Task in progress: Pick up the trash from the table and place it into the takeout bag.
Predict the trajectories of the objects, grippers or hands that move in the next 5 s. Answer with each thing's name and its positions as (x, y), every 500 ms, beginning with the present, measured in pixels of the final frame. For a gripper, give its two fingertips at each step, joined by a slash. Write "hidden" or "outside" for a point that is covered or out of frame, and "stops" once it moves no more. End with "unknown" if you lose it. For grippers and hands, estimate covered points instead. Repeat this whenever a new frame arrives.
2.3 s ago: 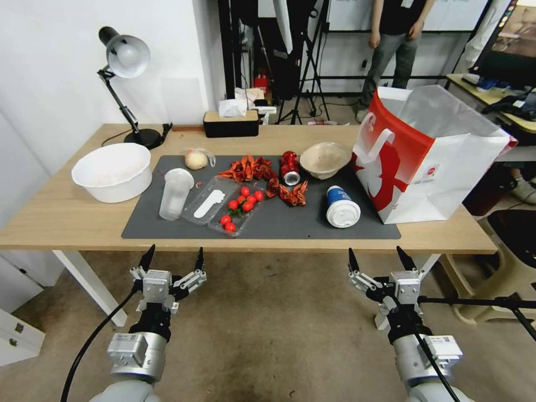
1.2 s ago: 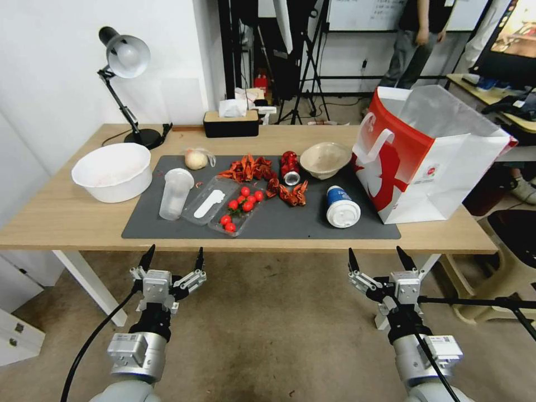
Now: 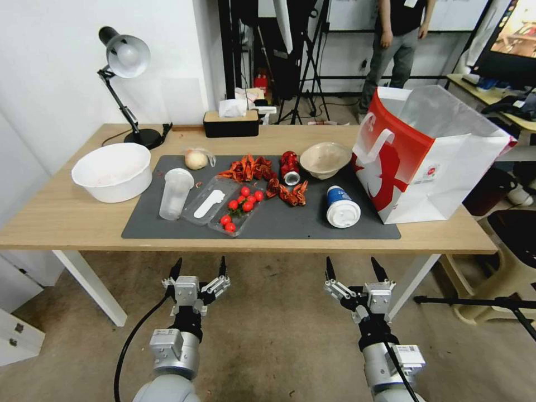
blue paper cup with white lid: (342, 207) (342, 207) (342, 207) (343, 206) (341, 206) (345, 195) (392, 142) (439, 94) (445, 110) hidden hidden
robot's left gripper: (183, 259)/(224, 257) (184, 262)/(225, 260) (179, 263)/(220, 261) (173, 263)/(215, 262) (174, 268)/(215, 266) (172, 268)/(213, 266) (167, 268)/(210, 265) (162, 268)/(205, 264) (156, 265)/(200, 261) stops
robot's right gripper: (373, 257)/(329, 257) (383, 238)/(342, 235) (380, 200)/(341, 201) (370, 196)/(334, 196) (354, 213)/(321, 211) (350, 206)/(327, 204) (378, 144)/(352, 146) (455, 96)/(427, 92) (462, 110)/(420, 104) (464, 106)/(420, 100) (434, 109)/(391, 105)

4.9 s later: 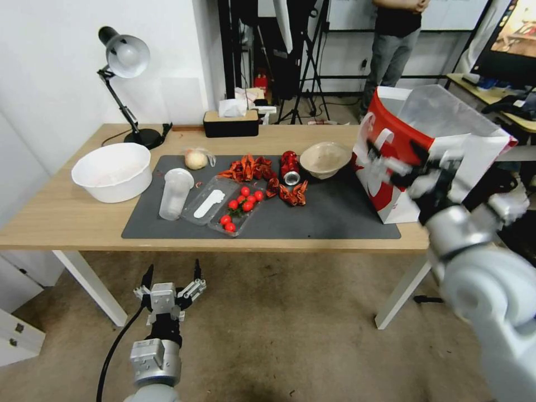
robot's right gripper: (457, 92)/(412, 87) (397, 210)/(355, 210) (372, 257)/(334, 257) (370, 246)/(331, 246) (369, 242)/(330, 242) (366, 237)/(328, 237) (342, 202)/(315, 185) (330, 185)/(311, 163) (332, 181)/(313, 157) stops

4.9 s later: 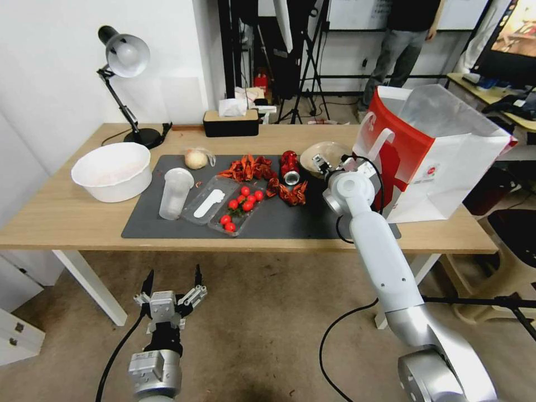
beige paper bowl: (325, 160) (325, 154) (325, 149) (325, 143) (361, 89) (421, 55) (446, 60) hidden hidden hidden hidden
robot's right gripper: (333, 179)/(316, 156) (329, 178)/(321, 166) (326, 175)/(324, 172) (332, 156)/(332, 155) (361, 106)/(361, 106) (442, 69)/(442, 69) (472, 75)/(463, 74) (474, 84)/(436, 77) (433, 94)/(387, 86) (395, 164)/(352, 163) (379, 218)/(338, 220)

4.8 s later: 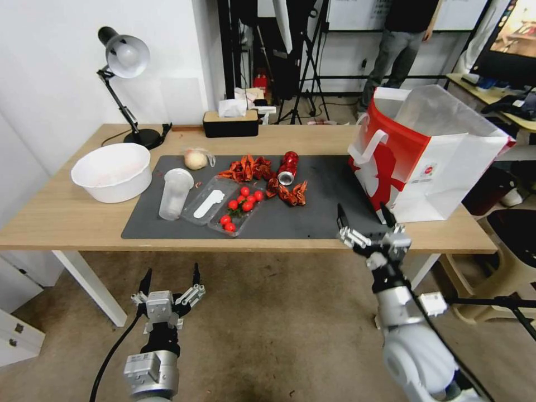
red soda can: (288, 168) (288, 168) (288, 168) (288, 168) (288, 168) (288, 168) (288, 168) (289, 167) (301, 146) (329, 97) hidden
robot's right gripper: (383, 200)/(342, 202) (378, 223)/(339, 224) (359, 208)/(324, 206) (323, 179)/(290, 176) (306, 166)/(274, 162) (303, 170)/(274, 163) (299, 175)/(270, 169) (298, 176)/(279, 172) (300, 166)/(284, 162) (330, 113)/(310, 110) (425, 78)/(399, 73)

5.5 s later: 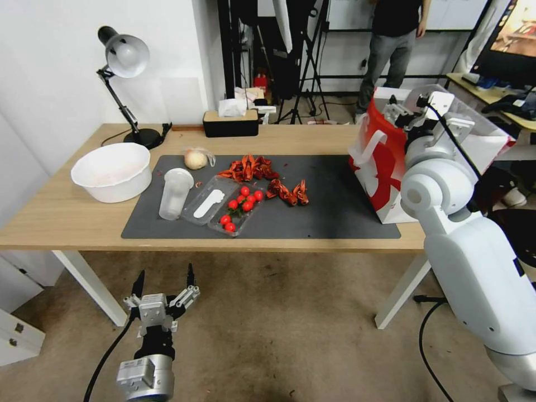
robot's left gripper: (145, 272)/(191, 265) (145, 272)/(191, 265) (145, 271)/(190, 264) (145, 272)/(190, 265) (147, 270)/(191, 264) (148, 272)/(192, 265) (143, 252)/(187, 245) (138, 209)/(179, 206) (144, 193)/(182, 192) (146, 192)/(182, 190) (157, 206)/(182, 204)
robot's right gripper: (438, 102)/(396, 93) (425, 99)/(380, 91) (397, 130)/(350, 131) (380, 196)/(338, 200) (371, 250)/(331, 252) (367, 259)/(328, 261) (368, 256)/(328, 258) (367, 256)/(327, 258) (366, 258)/(326, 259) (365, 259)/(326, 260) (366, 263)/(327, 264)

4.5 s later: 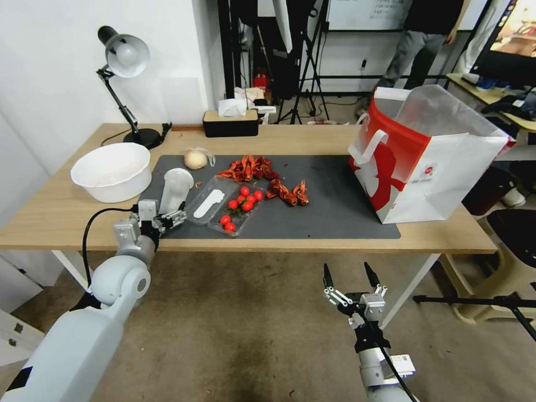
translucent plastic cup: (175, 193) (173, 193) (173, 183) (197, 150) (243, 121) (302, 97) (373, 83) (409, 84) (412, 95) hidden hidden
robot's left gripper: (146, 192)/(182, 190) (157, 206)/(182, 204) (157, 207)/(176, 205) (180, 166)/(199, 168) (225, 130)/(243, 138) (261, 125)/(278, 135) (320, 100)/(337, 111) (382, 101)/(398, 117) (381, 100)/(392, 119) (380, 93)/(395, 120) (362, 86)/(383, 119)
robot's right gripper: (365, 259)/(326, 260) (366, 263)/(327, 264) (366, 264)/(328, 265) (364, 265)/(325, 266) (362, 267)/(323, 268) (363, 268)/(324, 269) (367, 273)/(327, 273) (366, 282)/(327, 280) (365, 283)/(326, 282) stops

